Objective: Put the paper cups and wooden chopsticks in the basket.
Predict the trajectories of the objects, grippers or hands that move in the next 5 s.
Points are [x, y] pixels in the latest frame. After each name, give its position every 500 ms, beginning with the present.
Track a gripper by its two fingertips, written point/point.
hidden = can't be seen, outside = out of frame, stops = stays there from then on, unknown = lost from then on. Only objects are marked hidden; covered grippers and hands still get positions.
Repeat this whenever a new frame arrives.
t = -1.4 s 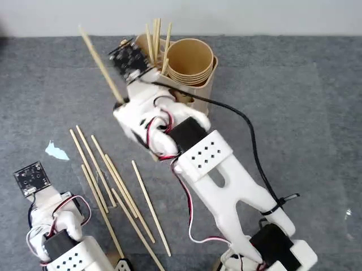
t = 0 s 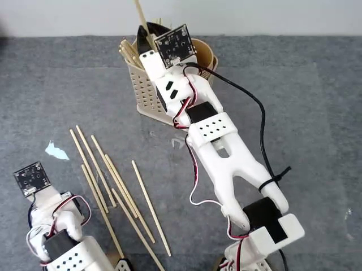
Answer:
wooden chopstick: [152, 42] [155, 48] [158, 54] [161, 59] [161, 59] [161, 59] [161, 59] [161, 59] hidden hidden [161, 59]
wooden chopstick: [152, 208] [152, 208] [152, 208] [152, 208] [150, 209] [146, 201] [139, 151] [144, 71] [162, 34] [164, 37] [165, 61]
right gripper: [142, 25]/[149, 23] [139, 80]/[149, 76] [137, 136]/[149, 130] [135, 184]/[149, 178] [138, 199]/[150, 194] [135, 188]/[142, 185] [125, 132]/[132, 128] [126, 44]/[133, 42] [138, 0]/[147, 0] [142, 3]/[155, 0] [153, 55]/[169, 50]

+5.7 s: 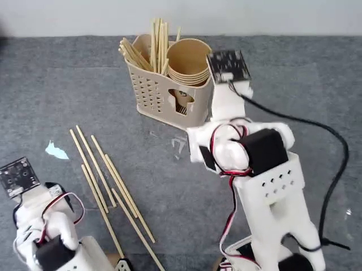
wooden chopstick: [89, 171] [89, 171] [89, 171] [89, 171] [89, 171] [89, 171] [86, 167] [97, 158] [91, 124] [87, 80] [106, 42]
wooden chopstick: [96, 166] [96, 166] [96, 166] [96, 166] [96, 166] [96, 166] [89, 168] [99, 166] stops
wooden chopstick: [102, 211] [102, 211] [102, 211] [102, 211] [102, 211] [102, 211] [92, 210] [99, 207] stops
left gripper: [50, 187]/[57, 186] [54, 185]/[64, 183] [58, 182]/[72, 181] [61, 168]/[78, 166] [75, 173]/[100, 170] [81, 178]/[107, 174] [83, 172]/[94, 171] [94, 163]/[101, 163] [88, 129]/[95, 129] [84, 84]/[91, 82] [101, 35]/[108, 33]
right gripper: [191, 133]/[203, 130] [196, 151]/[205, 148] [201, 169]/[208, 166] [201, 171]/[208, 169] stops

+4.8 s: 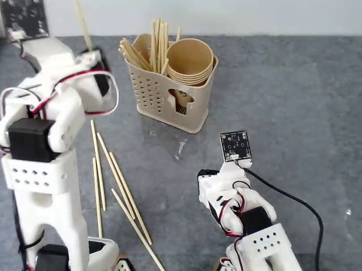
wooden chopstick: [90, 50] [130, 29] [138, 37] hidden hidden [147, 67] stops
wooden chopstick: [98, 165] [98, 165] [98, 165] [98, 165] [98, 165] [98, 165] [98, 165] [98, 165] [94, 160] [86, 150] [97, 115]
wooden chopstick: [98, 205] [98, 205] [98, 205] [98, 205] [98, 205] [98, 205] [98, 205] [98, 205] [95, 205] [89, 205] hidden
left gripper: [87, 52]/[94, 49] [121, 9]/[128, 8] [129, 9]/[136, 7] [128, 22]/[145, 19] [108, 57]/[128, 54] [76, 105]/[94, 102] [76, 138]/[94, 135] [86, 166]/[103, 165] [87, 171]/[101, 171] [83, 161]/[91, 161] [91, 115]/[98, 114]

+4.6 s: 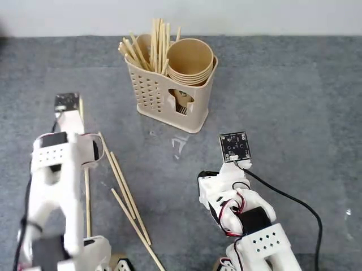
wooden chopstick: [84, 148] [100, 107] [116, 65] [133, 43] [150, 52] [168, 61] [171, 63] stops
wooden chopstick: [131, 198] [131, 198] [131, 198] [131, 198] [131, 198] [131, 198] [131, 198] [131, 198] [129, 199] [125, 200] [120, 201]
wooden chopstick: [139, 231] [139, 231] [139, 231] [139, 231] [139, 231] [139, 231] [139, 231] [139, 231] [137, 232] [134, 233] [122, 234]
left gripper: [82, 159]/[89, 159] [94, 104]/[101, 103] [105, 49]/[113, 47] [107, 29]/[116, 27] [93, 62]/[105, 58] [79, 95]/[95, 90] [90, 138]/[107, 133] [105, 163]/[122, 160] [109, 164]/[125, 161] [106, 161]/[117, 159] [102, 155]/[113, 153]

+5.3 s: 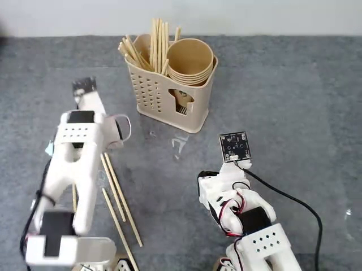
wooden chopstick: [109, 177] [109, 177] [109, 177] [108, 177] [105, 177] [97, 176] [93, 175] stops
wooden chopstick: [123, 199] [123, 199] [123, 199] [122, 200] [114, 202] [108, 199] stops
wooden chopstick: [75, 207] hidden hidden hidden [45, 218] [37, 219] [34, 218] [34, 215] [34, 215] hidden hidden
wooden chopstick: [122, 234] [122, 234] [122, 234] [119, 235] [111, 240] stops
left gripper: [101, 147]/[116, 144] [93, 143]/[111, 139] [103, 172]/[123, 169] [103, 176]/[121, 173] [102, 169]/[110, 168] [96, 160]/[104, 158] [59, 165]/[72, 163] [24, 184]/[44, 180] [29, 184]/[42, 182] [41, 171]/[47, 170] [57, 110]/[63, 109]

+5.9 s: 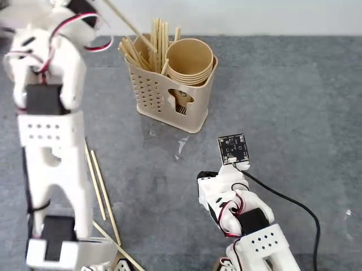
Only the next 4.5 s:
wooden chopstick: [93, 175] [93, 175] [93, 175] [93, 175] [93, 175] [93, 175] [92, 175] [89, 154] [97, 107] [116, 45]
wooden chopstick: [109, 3] [120, 31] [154, 54] [167, 63] stops
left gripper: [87, 0]/[92, 0] [97, 0]/[106, 0] [69, 59]/[84, 54] [56, 119]/[73, 115] [69, 139]/[87, 134] [77, 143]/[97, 138] [79, 143]/[89, 141] [76, 115]/[83, 114] [77, 61]/[84, 59] [80, 0]/[87, 0]

